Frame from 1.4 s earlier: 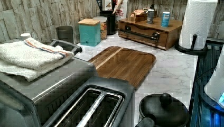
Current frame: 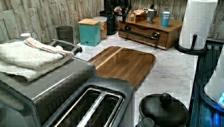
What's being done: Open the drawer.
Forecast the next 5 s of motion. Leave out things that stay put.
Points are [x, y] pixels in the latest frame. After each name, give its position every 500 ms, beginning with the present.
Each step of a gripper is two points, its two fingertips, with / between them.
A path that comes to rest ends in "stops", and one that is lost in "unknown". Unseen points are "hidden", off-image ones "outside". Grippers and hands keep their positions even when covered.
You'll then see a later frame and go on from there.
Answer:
black robot gripper: [112, 23]/[124, 23] [118, 25]/[130, 22] [125, 28]/[137, 25] [126, 29]/[136, 26] [126, 30]/[135, 26] [126, 31]/[135, 27] [126, 32]/[136, 27] [125, 33]/[136, 29] [125, 36]/[135, 32] [126, 40]/[136, 35] [127, 40]/[138, 35]

